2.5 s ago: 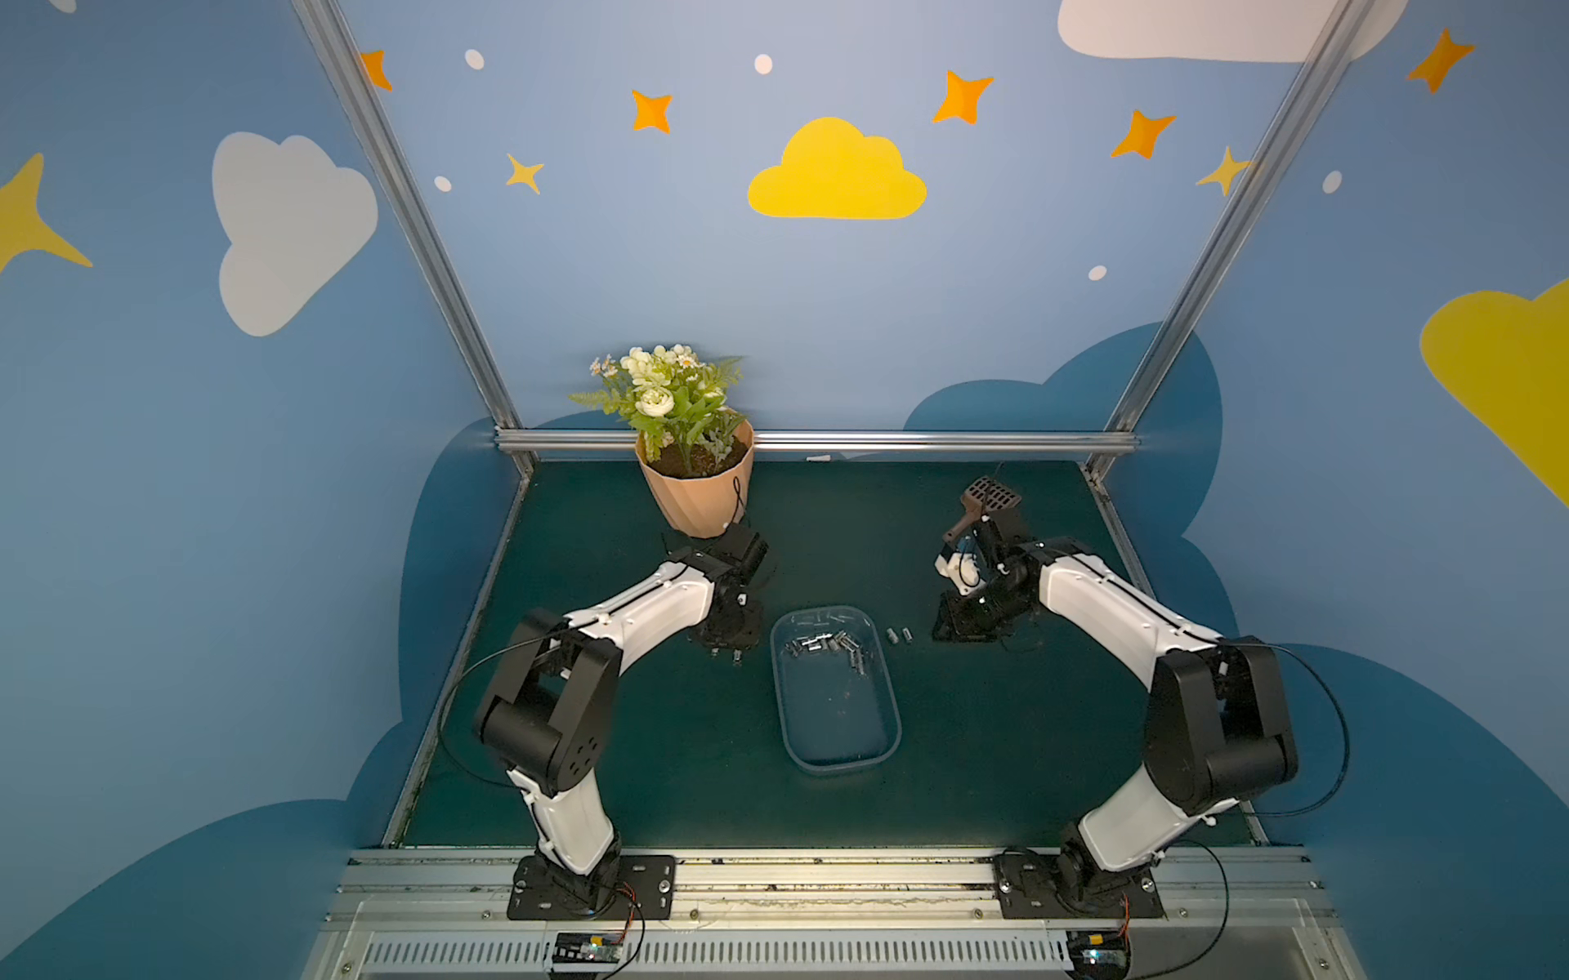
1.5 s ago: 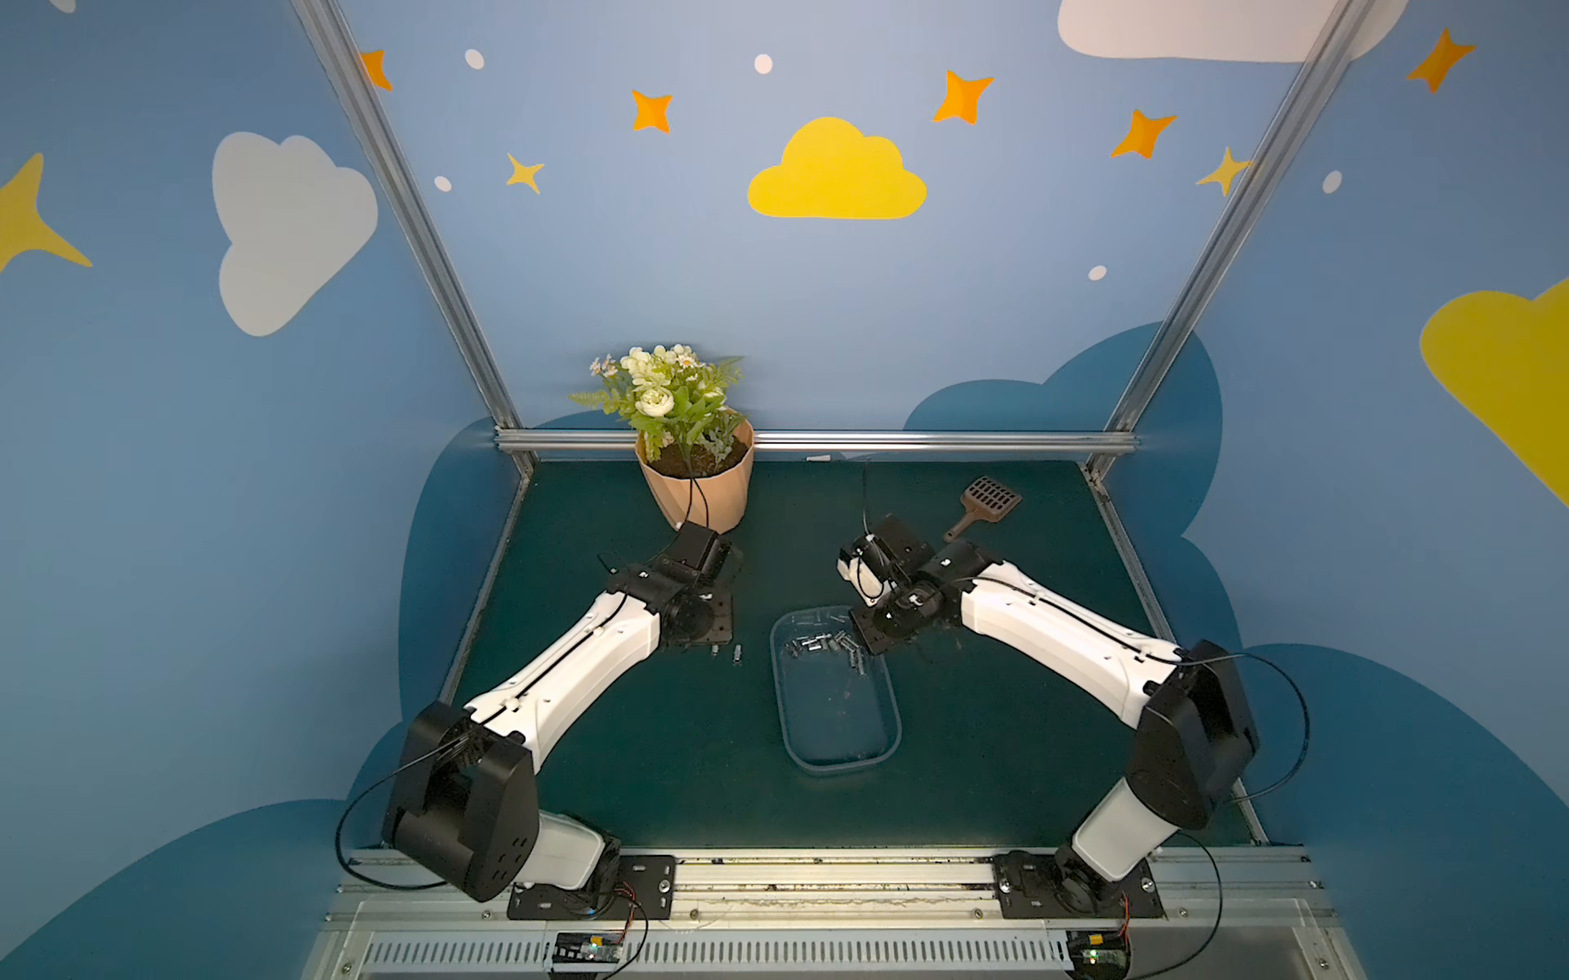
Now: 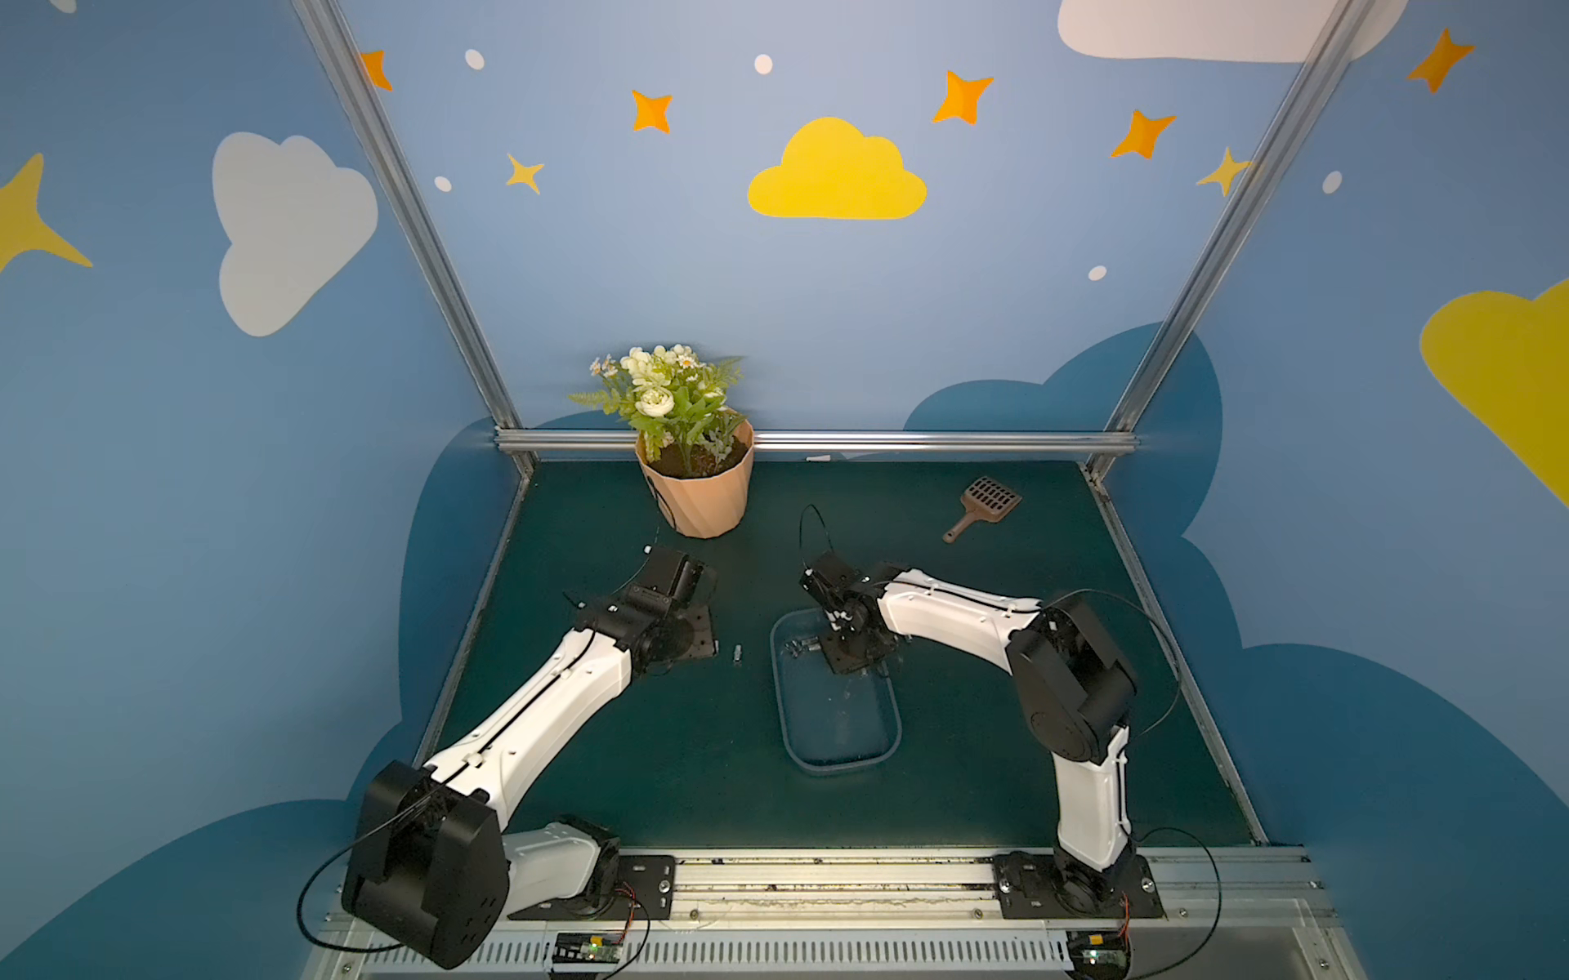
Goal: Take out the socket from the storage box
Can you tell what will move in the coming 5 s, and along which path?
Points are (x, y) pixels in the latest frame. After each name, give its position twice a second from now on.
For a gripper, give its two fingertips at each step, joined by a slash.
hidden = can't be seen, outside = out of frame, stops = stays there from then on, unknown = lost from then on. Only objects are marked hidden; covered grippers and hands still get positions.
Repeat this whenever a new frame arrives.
right gripper: (843, 666)/(856, 661) (843, 666)/(852, 661) (845, 661)/(852, 657) (863, 647)/(871, 645) (920, 631)/(928, 628) (930, 633)/(937, 633) (925, 637)/(933, 635) (924, 637)/(932, 635) (924, 637)/(932, 635) (924, 634)/(938, 632) (928, 628)/(942, 625)

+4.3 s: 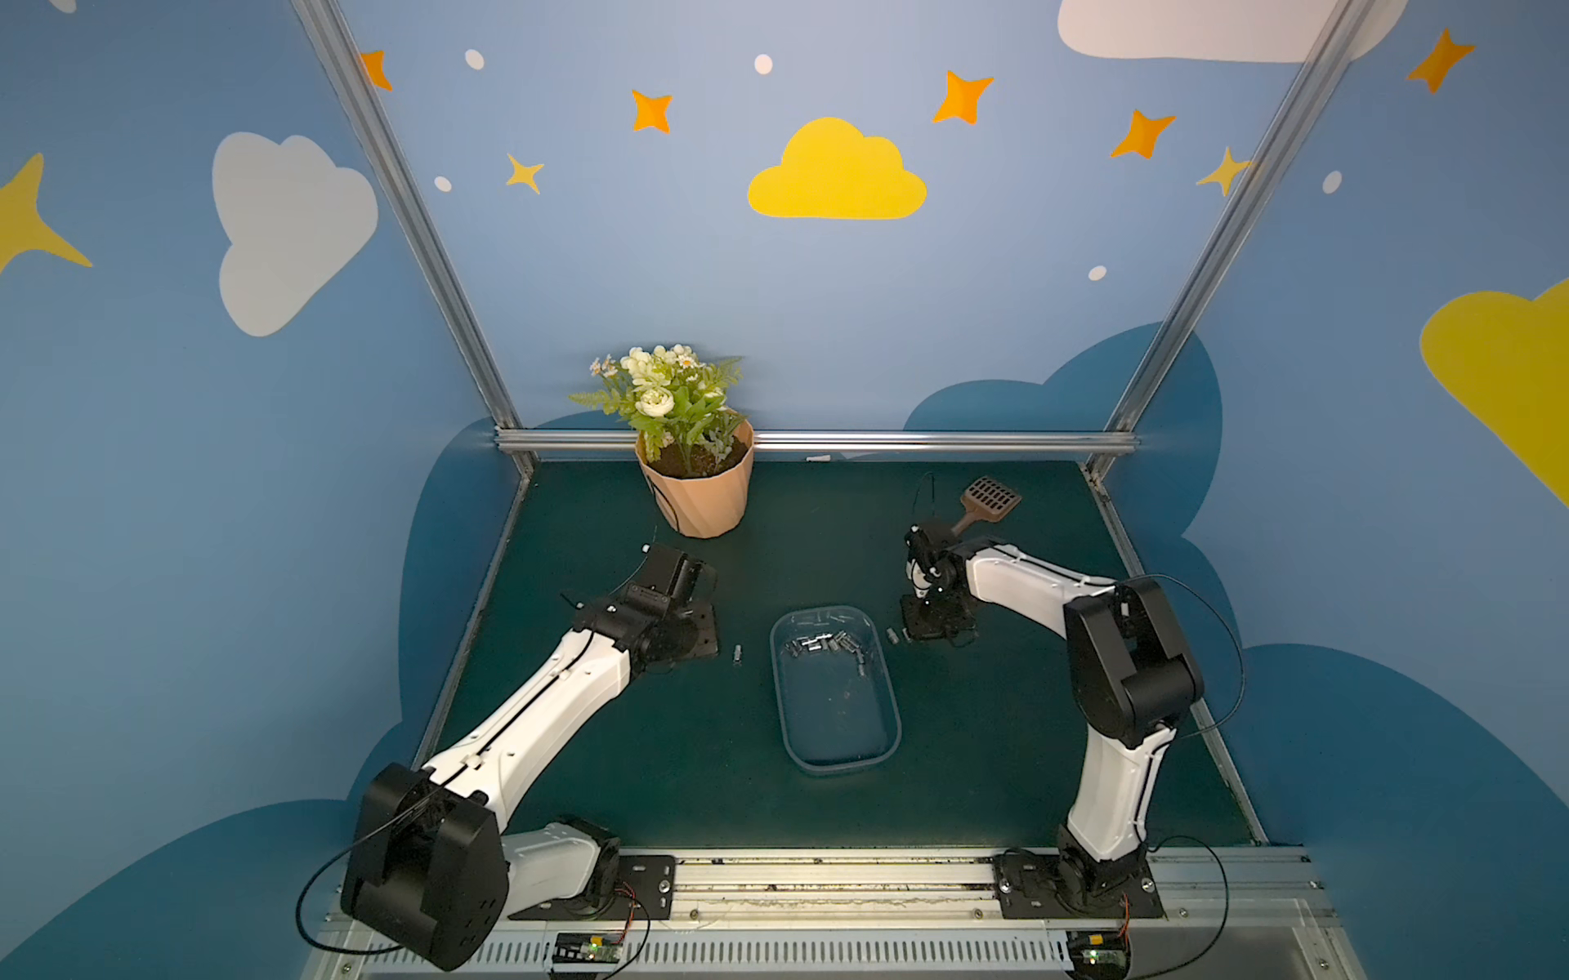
left gripper: (689, 654)/(704, 654) (691, 654)/(706, 654) (691, 654)/(706, 654) (758, 652)/(772, 654) (813, 660)/(828, 662) (832, 669)/(846, 674) (839, 667)/(854, 672) (843, 666)/(858, 671) (846, 669)/(853, 671) (846, 669)/(853, 671) (818, 648)/(825, 651)
right gripper: (922, 637)/(937, 635) (927, 630)/(941, 627) (929, 625)/(944, 622) (942, 619)/(957, 617) (961, 630)/(976, 628) stops

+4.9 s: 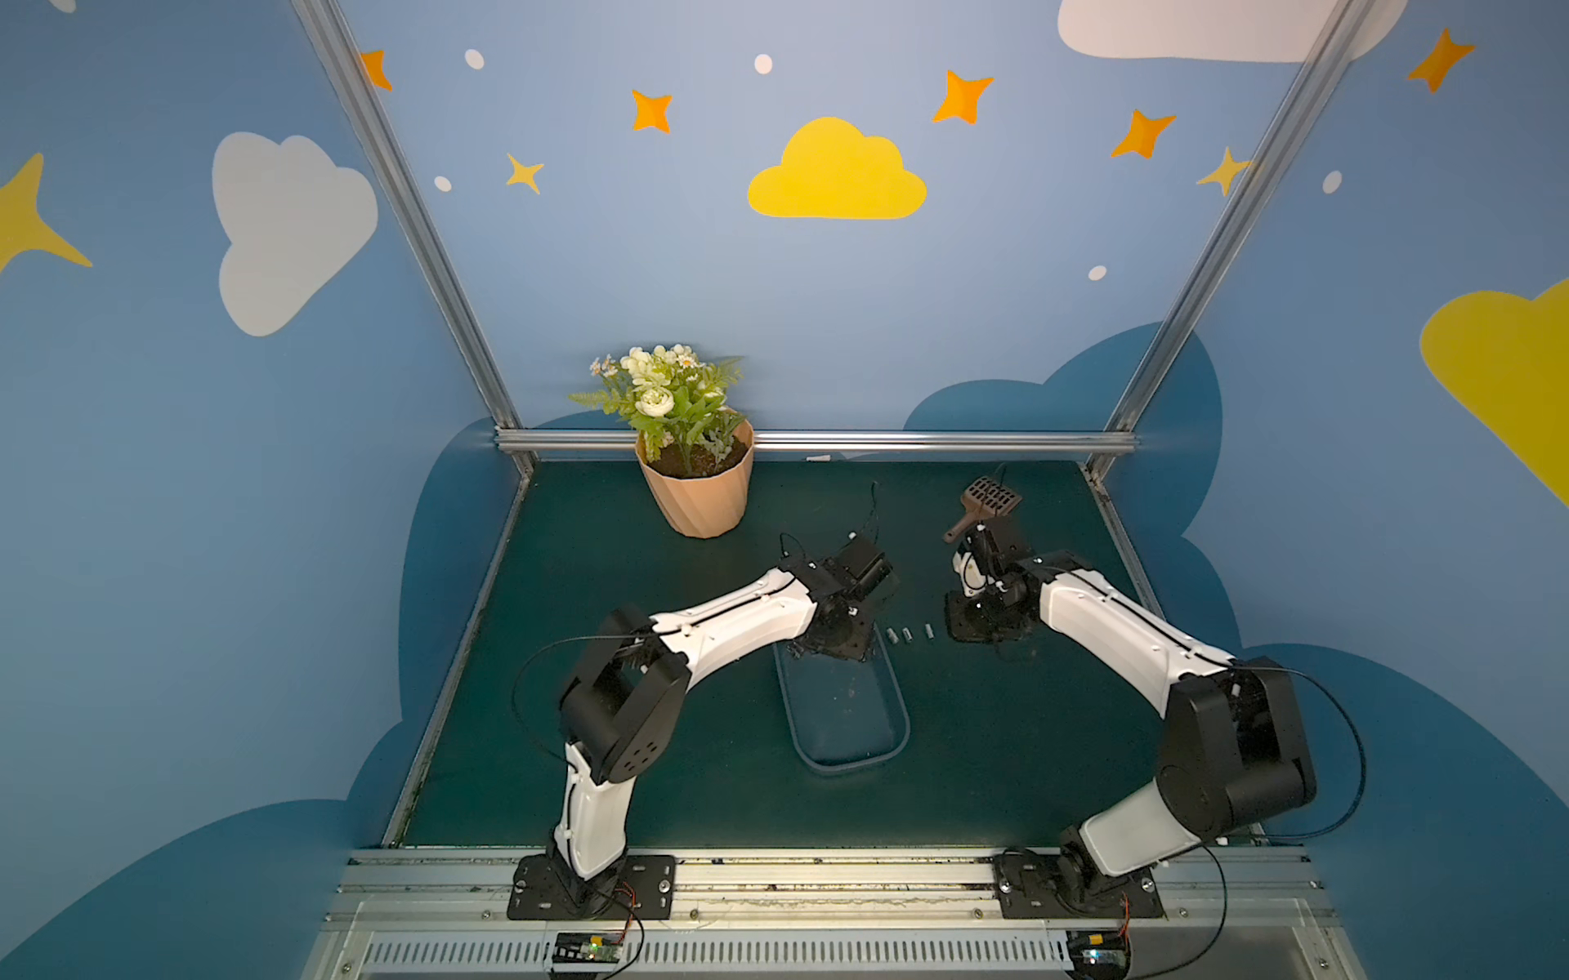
left gripper: (833, 654)/(841, 657) (755, 625)/(762, 627) (721, 641)/(728, 642) (694, 654)/(701, 654) (693, 654)/(702, 654) (690, 653)/(704, 653) (687, 640)/(702, 640) (709, 634)/(724, 634) (708, 639)/(723, 639) (691, 649)/(706, 649) (691, 649)/(706, 649)
right gripper: (966, 639)/(981, 637) (966, 639)/(981, 637) (966, 641)/(981, 638) (966, 642)/(981, 639) (966, 642)/(981, 639) (966, 642)/(981, 639) (966, 642)/(981, 639) (950, 635)/(964, 633) (906, 636)/(919, 633) (852, 644)/(865, 639) (838, 648)/(851, 643)

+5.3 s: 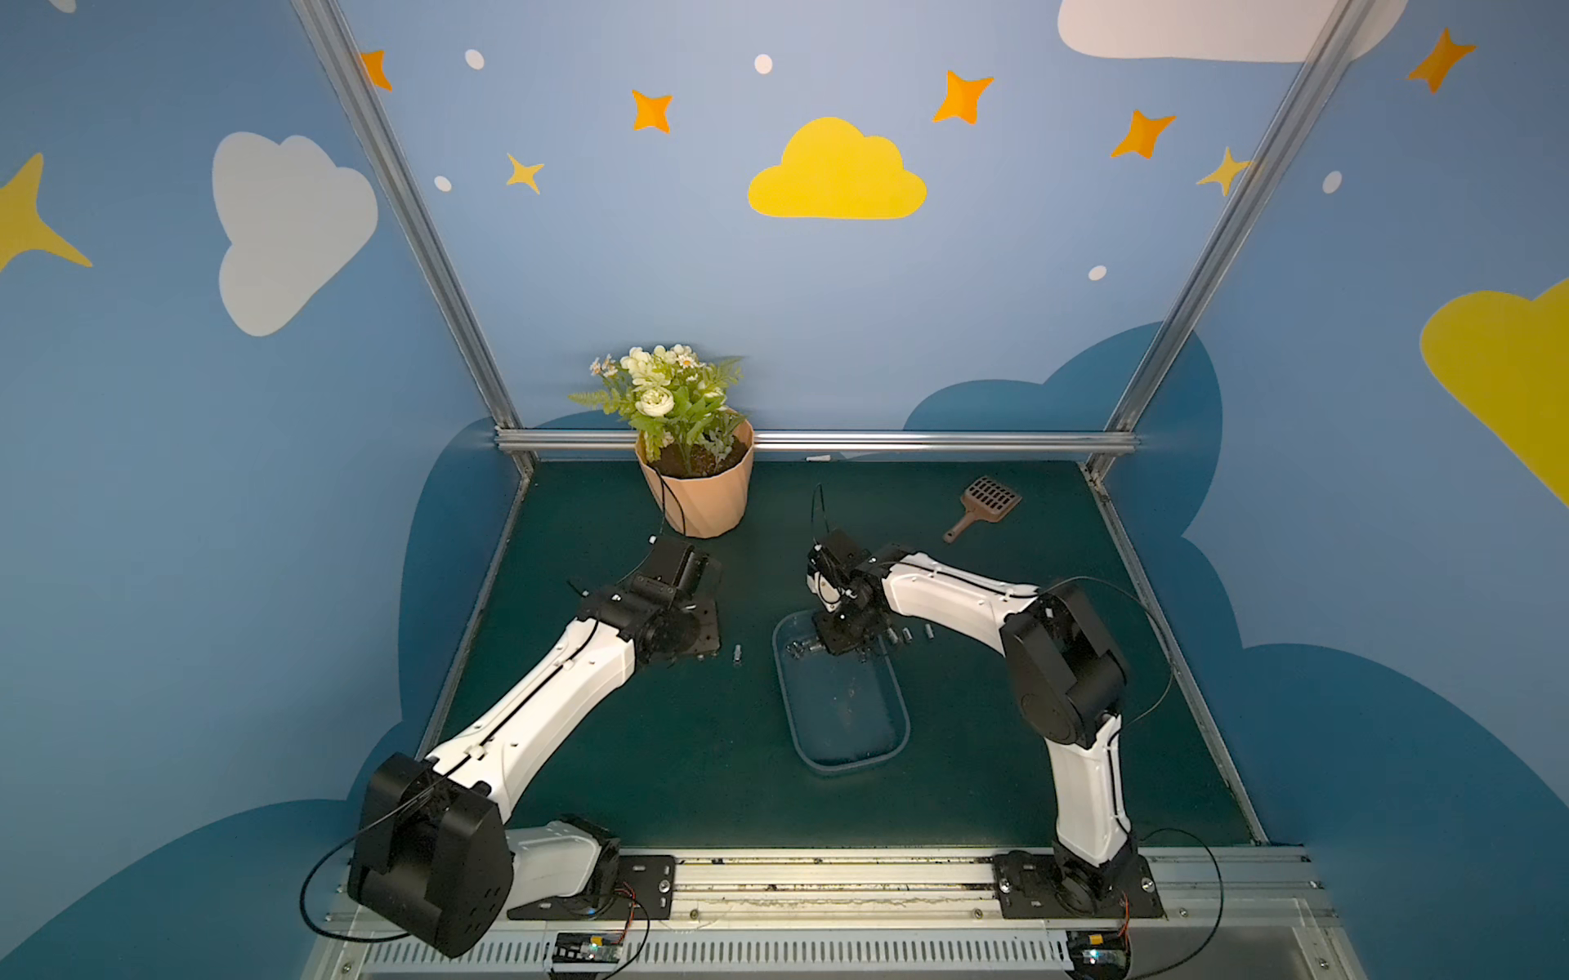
right gripper: (836, 649)/(848, 644) (834, 649)/(845, 645) (836, 649)/(843, 647) (873, 632)/(881, 629) (945, 623)/(953, 620) stops

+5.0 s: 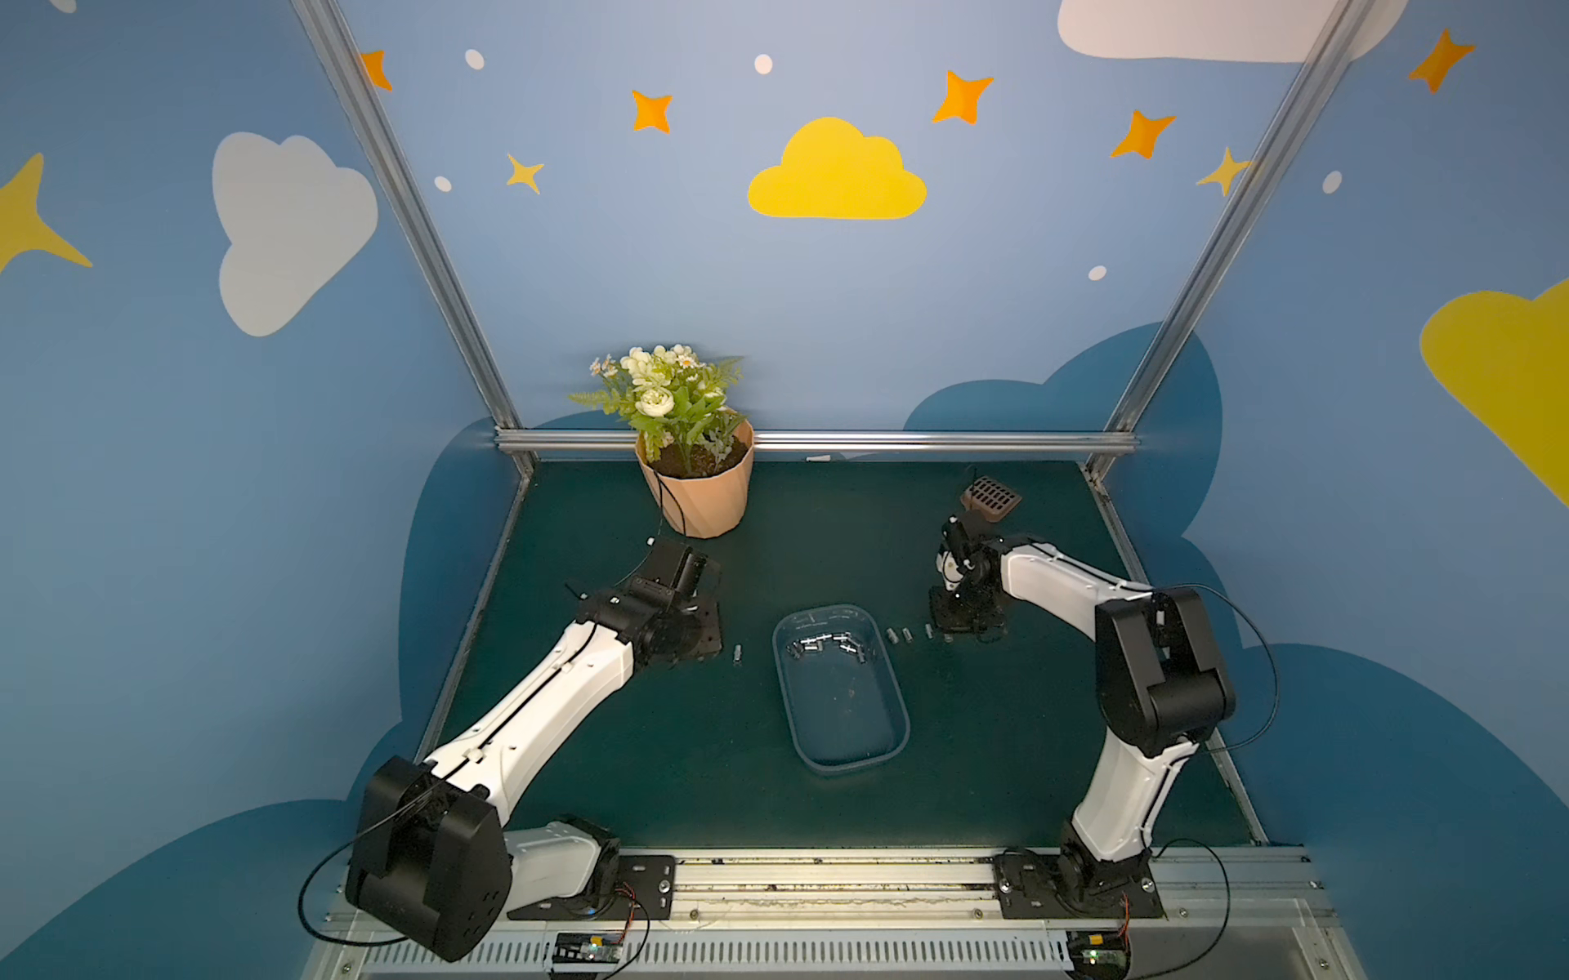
left gripper: (694, 649)/(709, 649) (709, 649)/(724, 649) (744, 649)/(758, 649) (807, 647)/(821, 649) (822, 656)/(836, 659) (824, 654)/(838, 656) (823, 651)/(837, 654) (819, 650)/(832, 652) (819, 653)/(827, 655) (816, 655)/(823, 658) (790, 650)/(797, 652)
right gripper: (946, 630)/(961, 630) (957, 619)/(972, 619) (967, 617)/(982, 617) (976, 630)/(990, 627) (981, 637)/(996, 637) stops

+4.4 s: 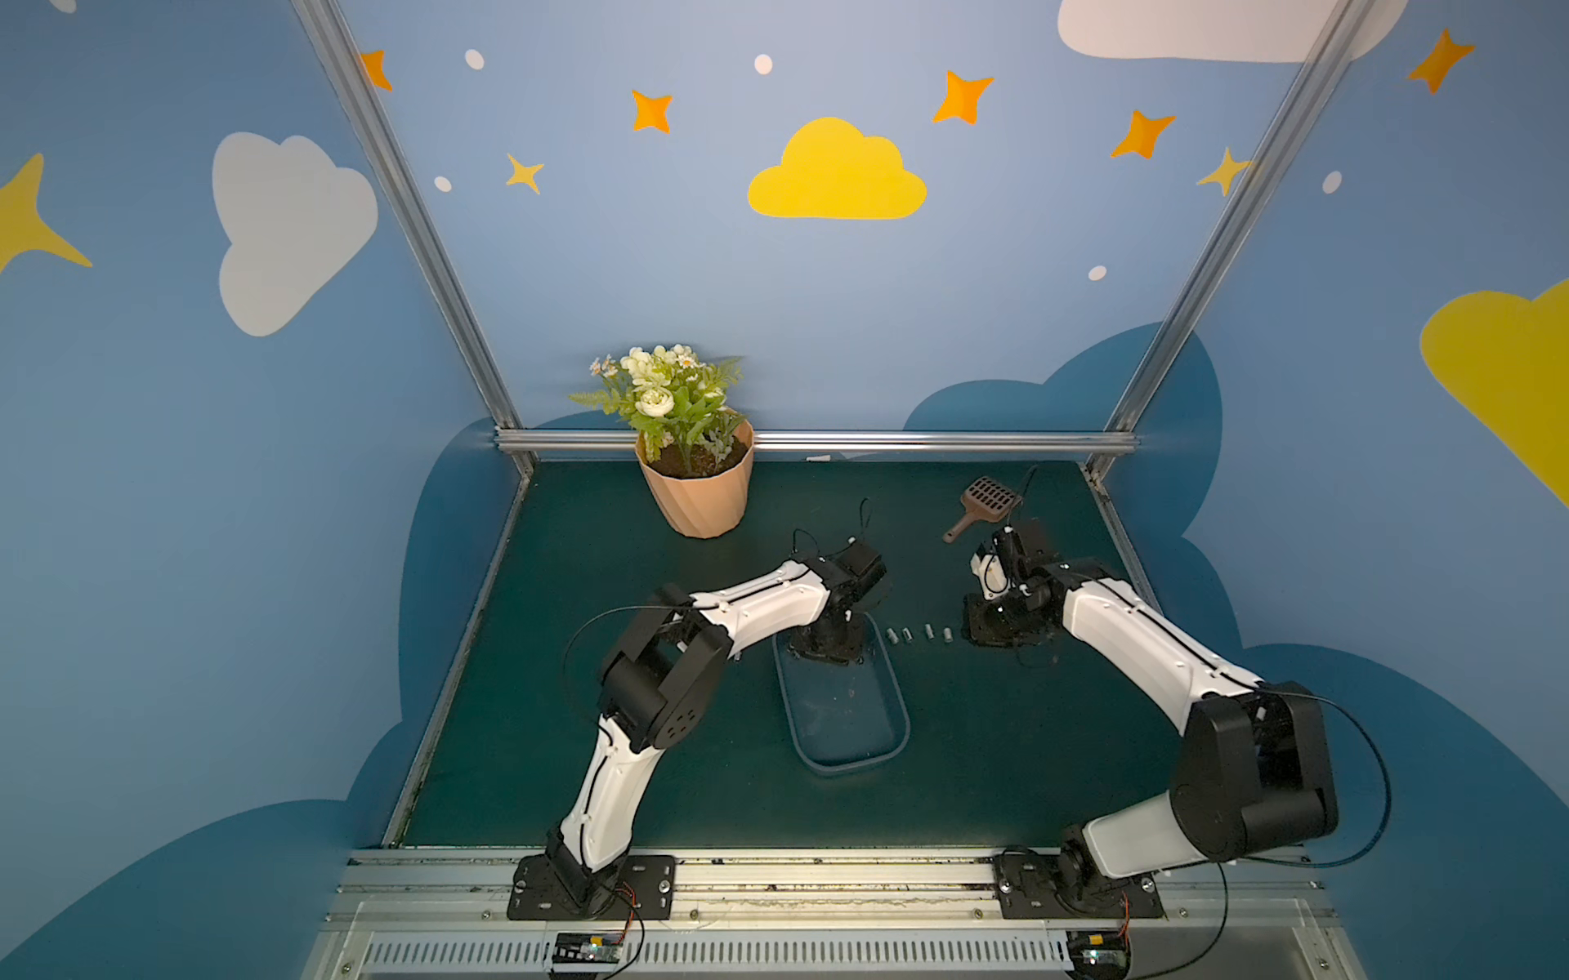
left gripper: (821, 657)/(829, 659) (795, 651)/(802, 653) (768, 645)/(776, 648) (749, 649)/(756, 652) (739, 668)/(746, 670) (733, 680)/(740, 682) (733, 681)/(740, 684) (731, 680)/(741, 683) (728, 677)/(743, 679) (727, 669)/(742, 671) (722, 654)/(737, 657)

